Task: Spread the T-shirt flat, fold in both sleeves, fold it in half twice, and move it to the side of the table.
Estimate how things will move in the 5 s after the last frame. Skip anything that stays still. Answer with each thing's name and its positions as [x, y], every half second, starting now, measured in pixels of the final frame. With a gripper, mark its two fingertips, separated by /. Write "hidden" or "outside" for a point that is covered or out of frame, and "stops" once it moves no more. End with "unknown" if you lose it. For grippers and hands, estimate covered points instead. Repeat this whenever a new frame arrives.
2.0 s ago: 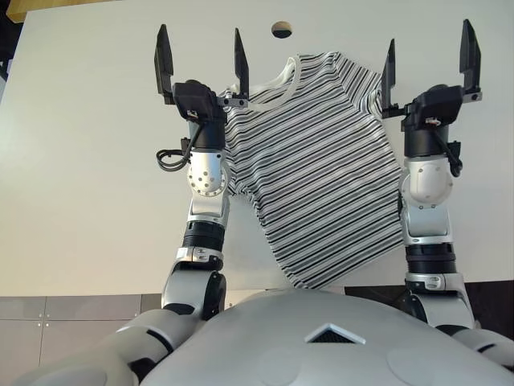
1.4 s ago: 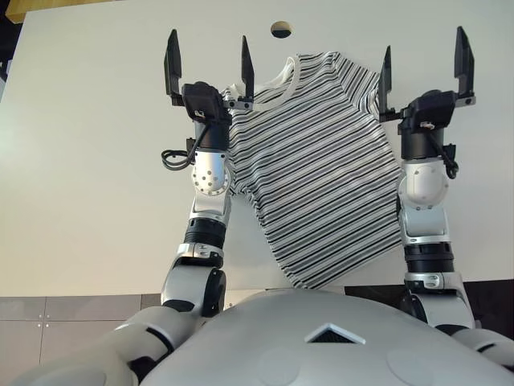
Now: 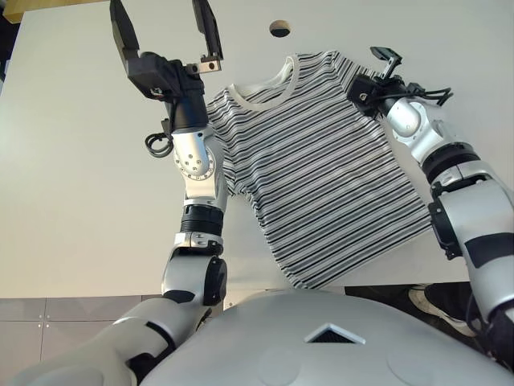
striped T-shirt: [314, 166] [345, 155] [357, 150] [343, 151] [320, 154] [310, 158] [311, 169] [312, 175] stops
left gripper: [112, 0]/[195, 0] [120, 0]/[204, 3] [229, 46]/[266, 77] [277, 86]/[282, 131] [240, 92]/[249, 135] [195, 58]/[228, 108] [140, 35]/[193, 84] [149, 50]/[186, 95] [203, 73]/[207, 118] [174, 69]/[179, 121] [210, 80]/[211, 123]
right gripper: [353, 91]/[371, 48] [405, 97]/[431, 56] [412, 72]/[458, 29] [363, 129]/[398, 89] [329, 198]/[341, 161] [321, 228]/[321, 195] [315, 250]/[310, 220] [325, 210]/[344, 168] [344, 132]/[407, 68] [344, 131]/[403, 70] [340, 129]/[400, 68]

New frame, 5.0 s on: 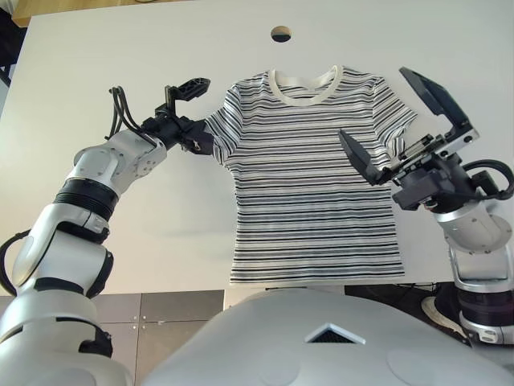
left gripper: [210, 80]/[211, 123] [220, 103]/[218, 128] [220, 116]/[218, 123] [221, 106]/[222, 111] [245, 93]/[247, 101] [266, 94]/[272, 109] [247, 66]/[261, 90] [218, 73]/[242, 109] [192, 47]/[235, 92] [162, 22]/[222, 67] [170, 25]/[229, 70]
right gripper: [340, 129]/[400, 68] [343, 127]/[405, 66] [345, 128]/[406, 67] [345, 131]/[405, 71] [353, 126]/[410, 72] [396, 95]/[443, 51] [439, 89]/[467, 45] [414, 112]/[431, 71] [403, 120]/[417, 79] [401, 120]/[409, 92] [400, 112]/[401, 103]

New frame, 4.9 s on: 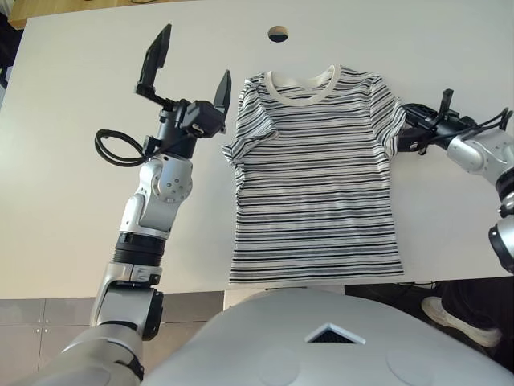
striped T-shirt: [315, 175] [314, 175] [313, 176] [311, 179] [311, 179] [311, 179] [311, 179] [309, 160] [308, 142] [307, 124] [305, 122]
left gripper: [170, 23]/[229, 69] [169, 29]/[228, 73] [176, 38]/[231, 80] [181, 72]/[222, 115] [202, 183]/[207, 221] [251, 226]/[246, 268] [258, 242]/[251, 272] [247, 190]/[244, 211] [236, 138]/[236, 151] [226, 85]/[229, 90] [190, 56]/[203, 73]
right gripper: [400, 115]/[402, 105] [398, 98]/[400, 91] [377, 97]/[381, 90] [367, 126]/[378, 110] [402, 236]/[405, 216] [390, 271]/[384, 249] [382, 267]/[375, 257] [384, 204]/[380, 195] [385, 142]/[385, 134] [386, 79]/[390, 73] [368, 69]/[381, 52]

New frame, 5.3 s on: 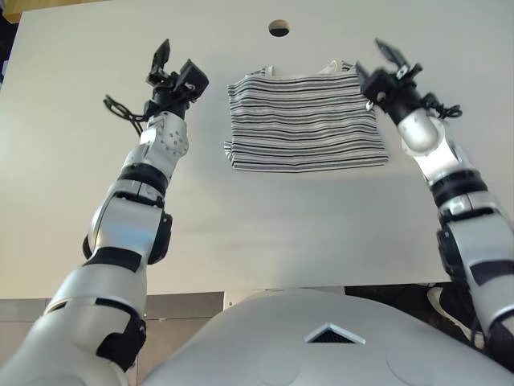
striped T-shirt: [304, 121] [299, 133] [290, 157] [289, 167] [302, 152] [303, 159] [302, 164] [302, 164] [302, 164] [301, 169] [296, 184]
left gripper: [168, 39]/[187, 64] [136, 24]/[171, 30] [153, 19]/[187, 25] [148, 12]/[182, 16] [136, 12]/[170, 12] [175, 27]/[209, 46] [220, 133]/[234, 163] [248, 198]/[246, 223] [268, 211]/[262, 229] [269, 219]/[266, 224] [260, 218]/[258, 224]
right gripper: [357, 63]/[376, 39] [353, 180]/[354, 162] [306, 223]/[302, 204] [283, 202]/[282, 180] [307, 132]/[311, 112] [340, 122]/[355, 97] [369, 188]/[375, 160] [367, 219]/[363, 197] [350, 212]/[346, 199] [346, 215]/[343, 210] [347, 220]/[344, 215]

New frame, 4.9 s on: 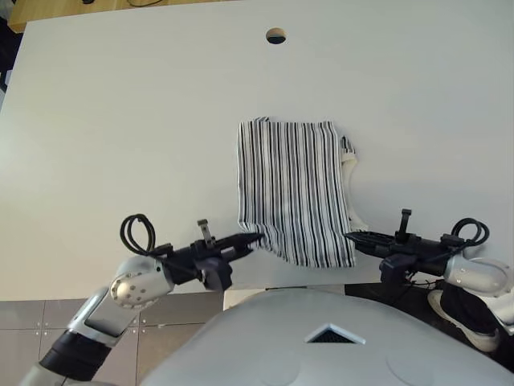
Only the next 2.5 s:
striped T-shirt: [296, 191] [296, 158] [298, 147] [297, 145] [394, 146] [491, 148]
left gripper: [264, 235]/[261, 240] [245, 150]/[248, 156] [245, 113]/[252, 126] [203, 77]/[217, 95] [183, 68]/[203, 76] [162, 59]/[190, 58]
right gripper: [348, 240]/[344, 235] [345, 143]/[346, 137] [332, 115]/[342, 99] [278, 133]/[293, 109] outside outside

